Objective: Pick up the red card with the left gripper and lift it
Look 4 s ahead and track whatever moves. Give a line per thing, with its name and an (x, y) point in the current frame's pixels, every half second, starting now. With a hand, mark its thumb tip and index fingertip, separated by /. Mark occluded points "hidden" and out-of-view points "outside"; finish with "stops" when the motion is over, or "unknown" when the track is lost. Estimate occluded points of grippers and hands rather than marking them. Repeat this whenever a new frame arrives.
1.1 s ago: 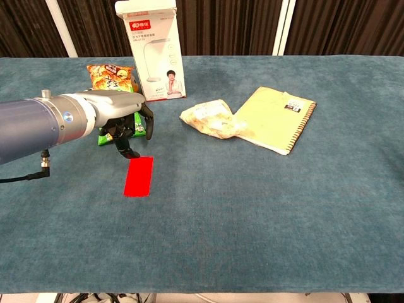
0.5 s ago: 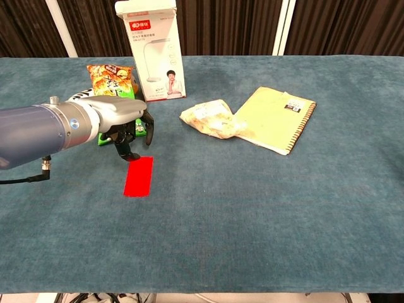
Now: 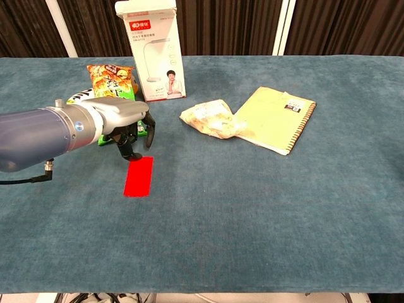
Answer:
red card: (138, 177) (138, 177) (138, 177) (138, 177) (138, 176) (137, 175) (124, 160) (120, 118) (137, 81)
five-fingered robot hand: (140, 156)/(148, 146) (145, 164)/(153, 154) (147, 165)/(151, 157) (146, 164)/(148, 157) (143, 161)/(144, 156) (139, 156)/(140, 152) (117, 137)/(118, 131) (106, 90)/(108, 84) (122, 52)/(124, 45)

